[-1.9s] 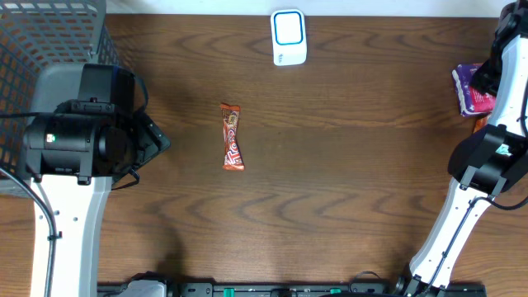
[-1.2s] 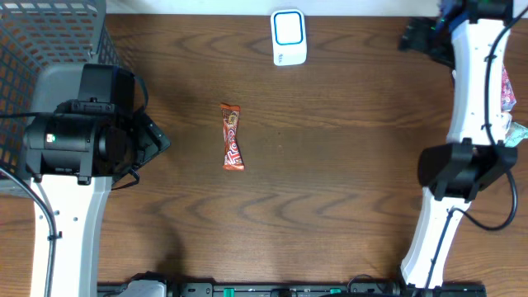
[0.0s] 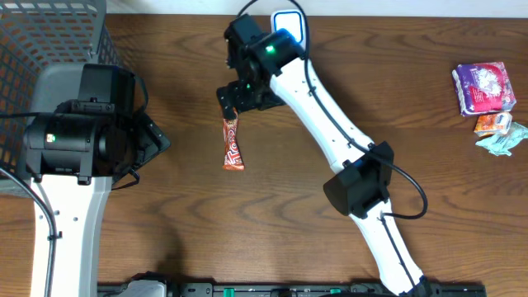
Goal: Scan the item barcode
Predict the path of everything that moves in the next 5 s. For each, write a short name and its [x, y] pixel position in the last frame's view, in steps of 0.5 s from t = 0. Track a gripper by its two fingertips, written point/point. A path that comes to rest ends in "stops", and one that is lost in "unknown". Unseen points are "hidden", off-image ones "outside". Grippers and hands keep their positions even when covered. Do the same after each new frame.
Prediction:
red candy bar: [232, 137] [232, 137] [232, 137] [232, 137] [234, 134] [238, 130] [242, 125] [271, 76] [281, 48] [290, 30] [333, 36]
robot's right gripper: [225, 115]/[262, 105] [215, 120]/[251, 108] [217, 122]/[249, 114] [219, 137]/[242, 132] [225, 146]/[240, 142] [234, 145]/[235, 145] [241, 139]/[241, 139] [280, 70]/[280, 70] [295, 26]/[295, 26] [295, 37]/[295, 37] [316, 45]/[316, 45]

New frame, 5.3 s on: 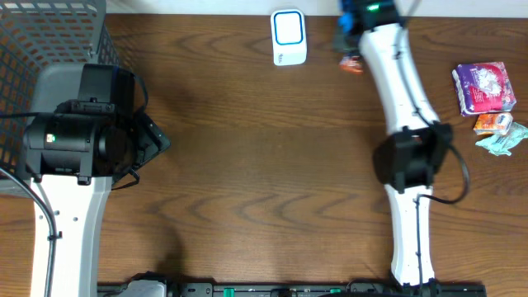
red candy bar: [358, 40] [460, 78] [466, 100] [471, 122] stops
robot's right gripper: [359, 45]/[359, 45] [453, 78]/[453, 78] [482, 93]/[490, 104] [479, 90]/[497, 114] [470, 53]/[501, 81] [425, 54]/[465, 70] [420, 84]/[459, 99] [387, 132]/[435, 147] [381, 150]/[427, 163] stops

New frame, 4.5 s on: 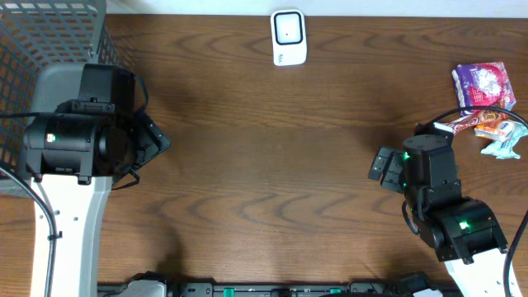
robot's right gripper: [380, 150]/[427, 163] [380, 150]/[427, 163] [387, 156]/[434, 169] [406, 159]/[454, 177] [399, 160]/[439, 173] [390, 162]/[430, 170] [393, 163]/[431, 172] [392, 163]/[432, 171] [386, 166]/[430, 169] [392, 166]/[436, 170] [390, 166]/[435, 170]

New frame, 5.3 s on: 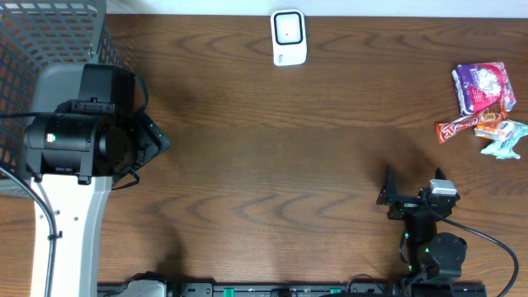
robot's left gripper: [106, 175]/[150, 143] [106, 175]/[150, 143] [106, 175]/[150, 143] [106, 175]/[150, 143] [106, 175]/[150, 143] [100, 174]/[146, 144] [101, 179]/[147, 149] [124, 176]/[172, 160] [123, 185]/[172, 176] [136, 178]/[185, 182] [142, 163]/[191, 172]

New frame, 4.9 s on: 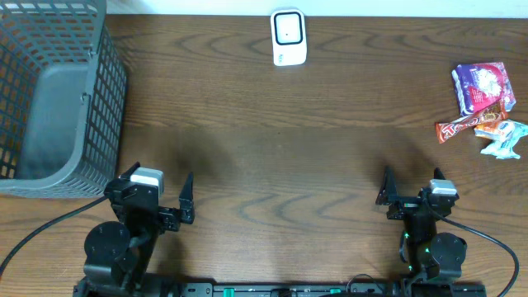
robot's left gripper: [142, 165]/[191, 174] [140, 157]/[188, 164] [138, 156]/[186, 163] [140, 157]/[186, 161] [148, 168]/[190, 170] stops

